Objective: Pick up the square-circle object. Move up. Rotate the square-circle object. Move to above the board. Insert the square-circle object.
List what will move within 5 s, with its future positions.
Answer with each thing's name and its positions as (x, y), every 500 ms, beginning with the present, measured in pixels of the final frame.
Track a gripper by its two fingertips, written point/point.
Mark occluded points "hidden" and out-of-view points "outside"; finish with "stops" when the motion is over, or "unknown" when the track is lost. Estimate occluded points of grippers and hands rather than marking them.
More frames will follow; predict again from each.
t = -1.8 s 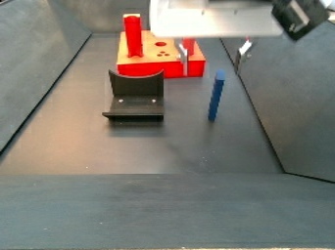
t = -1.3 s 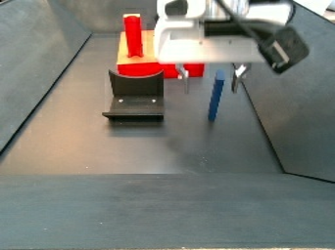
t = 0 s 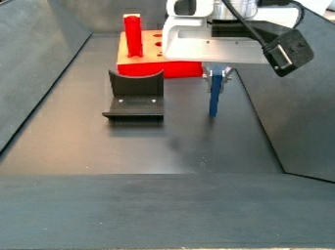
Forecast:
blue square-circle peg: (216, 91) (218, 70) (217, 43) (219, 11) (220, 2) (220, 7) (216, 35) (211, 62) (209, 76) (208, 82) (208, 86)
gripper: (205, 89)/(224, 90) (208, 69)/(228, 70) (206, 43)/(226, 44) (208, 7)/(230, 8) outside (209, 0)/(231, 0) (205, 36)/(225, 36) (201, 63)/(219, 62) (199, 83)/(215, 83) (188, 74)/(226, 74) (191, 50)/(233, 51)

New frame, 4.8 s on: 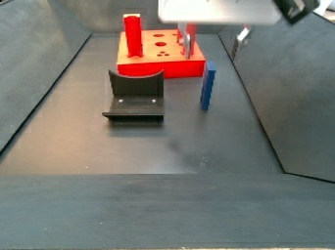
blue square-circle peg: (208, 86) (208, 86) (208, 86) (208, 86) (208, 86) (208, 86) (208, 86) (208, 86) (207, 65) (208, 37) (209, 7)
gripper: (190, 58)/(230, 58) (192, 50)/(234, 53) (194, 47)/(233, 57) (198, 45)/(229, 60) (203, 44)/(223, 61) (208, 43)/(217, 62) (207, 57)/(215, 77) (206, 78)/(210, 91) (205, 62)/(208, 70) (206, 34)/(209, 40) outside/(212, 1)

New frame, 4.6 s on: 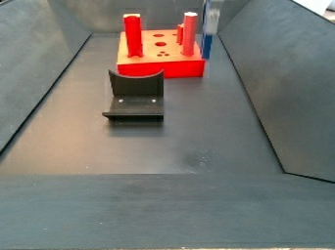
blue square-circle peg: (208, 31) (209, 1) hidden hidden hidden hidden hidden hidden hidden hidden hidden
gripper: (207, 26)/(210, 32) outside outside outside outside outside outside outside outside outside outside/(186, 0)

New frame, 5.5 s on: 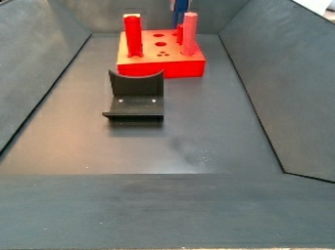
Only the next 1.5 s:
blue square-circle peg: (181, 10) (179, 18) (180, 21) (178, 24)
gripper: (174, 8)/(185, 9) (171, 16)/(182, 15) (176, 19)/(187, 18) (171, 27)/(182, 26)

